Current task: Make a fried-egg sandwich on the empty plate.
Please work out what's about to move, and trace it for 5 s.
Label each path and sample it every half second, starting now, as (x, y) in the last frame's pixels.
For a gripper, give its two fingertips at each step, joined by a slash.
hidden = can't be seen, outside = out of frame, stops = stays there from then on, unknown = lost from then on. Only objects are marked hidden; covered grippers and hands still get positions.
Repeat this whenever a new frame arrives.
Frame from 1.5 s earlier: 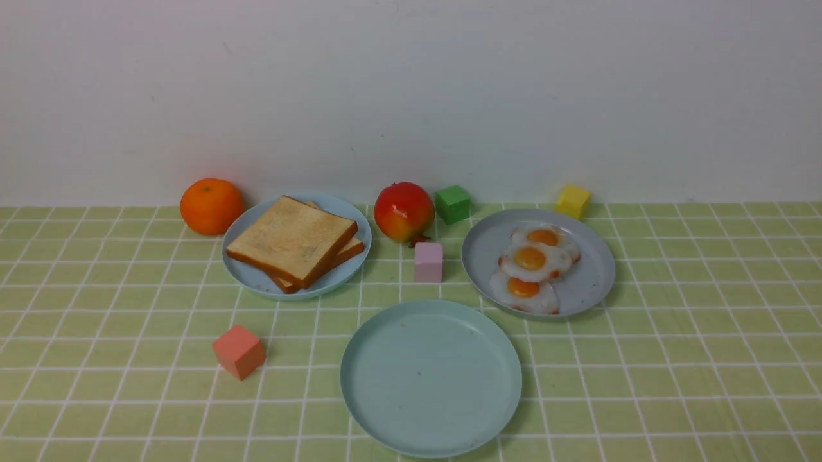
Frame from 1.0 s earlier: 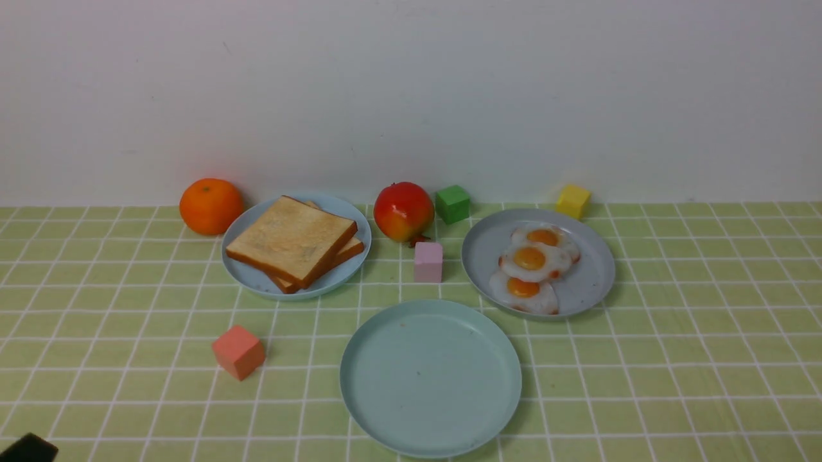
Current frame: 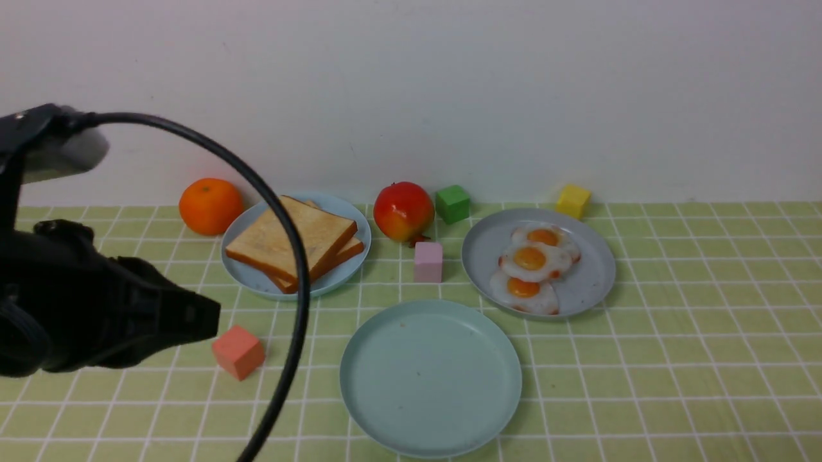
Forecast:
toast slice: (292, 240) (292, 240) (292, 240) (292, 239) (292, 237) (271, 200) (421, 323) (432, 348) (434, 371) stops
robot's left gripper: (204, 319)/(204, 319) (248, 310)/(248, 310) (291, 265)/(291, 265) (285, 249)/(325, 263) (295, 263)/(316, 273) (287, 213)/(290, 215) (418, 346)/(420, 349) (433, 375)/(439, 384) (422, 344)/(454, 380) (342, 254)/(342, 254) (221, 270)/(221, 270)
robot's right gripper: outside outside outside outside outside outside outside outside outside (662, 284)/(687, 288) (562, 253)/(587, 273)

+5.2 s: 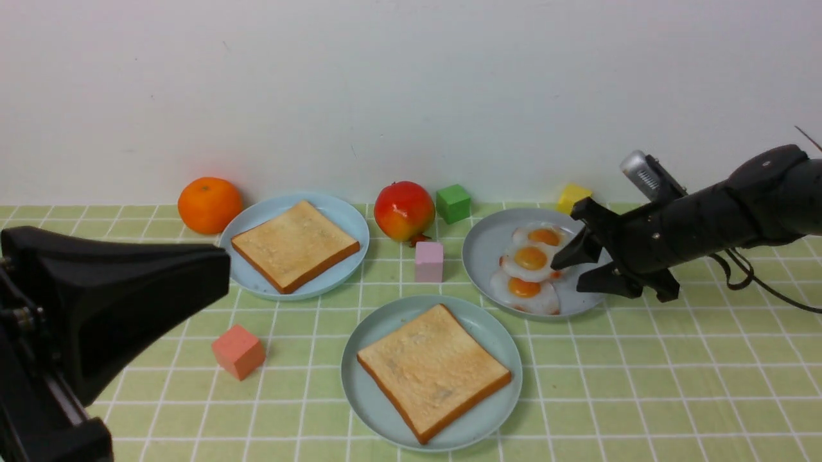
fried egg: (533, 262) (533, 262) (530, 260) (531, 249) (503, 275) (435, 357) (434, 365) stops
robot's left gripper: (221, 271)/(221, 271) (221, 271)/(221, 271) (221, 272)/(221, 272) (224, 275)/(224, 275) (221, 308)/(221, 308) (266, 334)/(266, 334) (264, 338)/(264, 338) (290, 394)/(290, 394) (315, 259)/(315, 259) (298, 230)/(325, 245) (304, 265)/(329, 282)
robot's right gripper: (554, 262)/(578, 282) (548, 251)/(570, 271) (545, 253)/(566, 272) (553, 257)/(559, 262) (562, 213)/(568, 217) (464, 335)/(471, 339) (456, 346)/(477, 360) (644, 315)/(662, 315) outside outside (804, 334)/(805, 333)

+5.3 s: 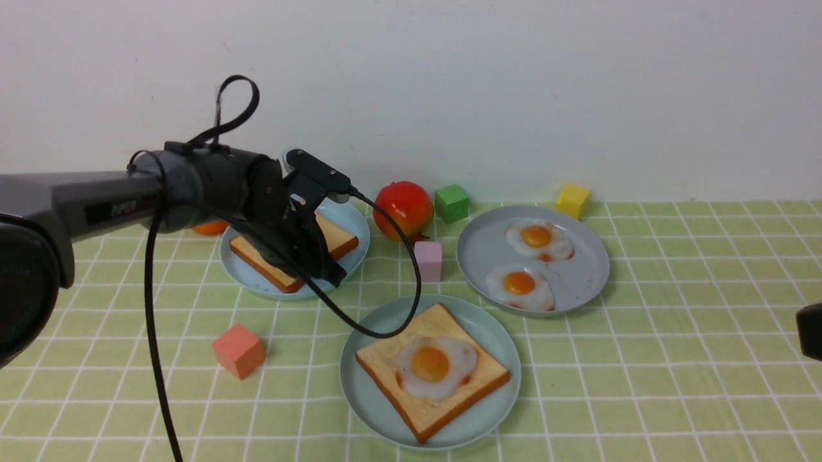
toast slice: (294, 244) (334, 219) (420, 323) (432, 353) (429, 361) stops
robot's left gripper: (312, 271)/(314, 273) (350, 226)/(353, 227) (455, 355)/(457, 357) (448, 365)/(449, 367) (442, 366)/(467, 390) (460, 235)/(460, 236) (174, 386)/(174, 386) outside outside stops
robot's right gripper: (802, 328)/(804, 327) (817, 335)/(820, 333) outside outside outside outside outside outside outside outside outside

